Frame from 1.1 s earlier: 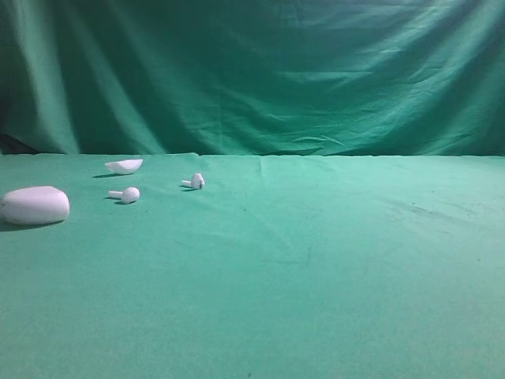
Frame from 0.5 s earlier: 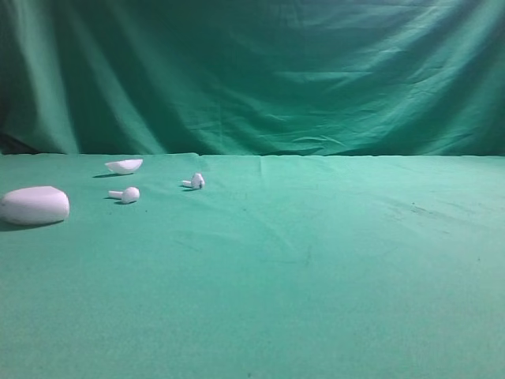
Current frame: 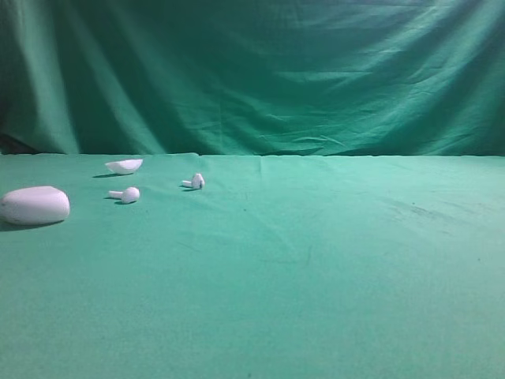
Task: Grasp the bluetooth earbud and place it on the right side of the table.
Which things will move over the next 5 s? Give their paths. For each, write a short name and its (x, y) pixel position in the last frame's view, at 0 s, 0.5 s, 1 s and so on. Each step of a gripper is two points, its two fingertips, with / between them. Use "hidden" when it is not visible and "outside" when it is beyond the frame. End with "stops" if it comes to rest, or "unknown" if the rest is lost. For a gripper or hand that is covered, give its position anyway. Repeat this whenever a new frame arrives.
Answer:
black robot gripper: outside outside outside outside outside (184, 129)/(219, 127) (181, 171)/(219, 165) (184, 176)/(214, 170) (184, 163)/(203, 161) outside outside

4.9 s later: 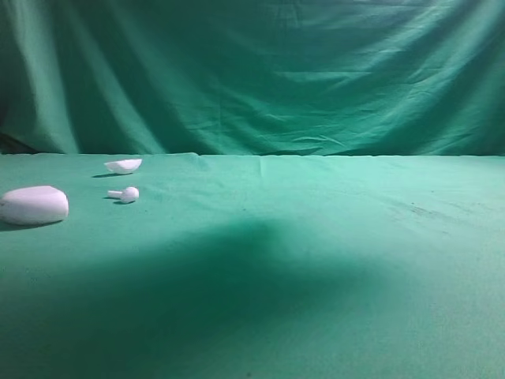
white bluetooth earbud: hidden (496, 169) (496, 200) stops
black robot gripper: outside (499, 176)/(503, 175) (499, 209)/(503, 208) (483, 208)/(503, 206) (473, 147)/(503, 145) outside outside outside outside outside outside

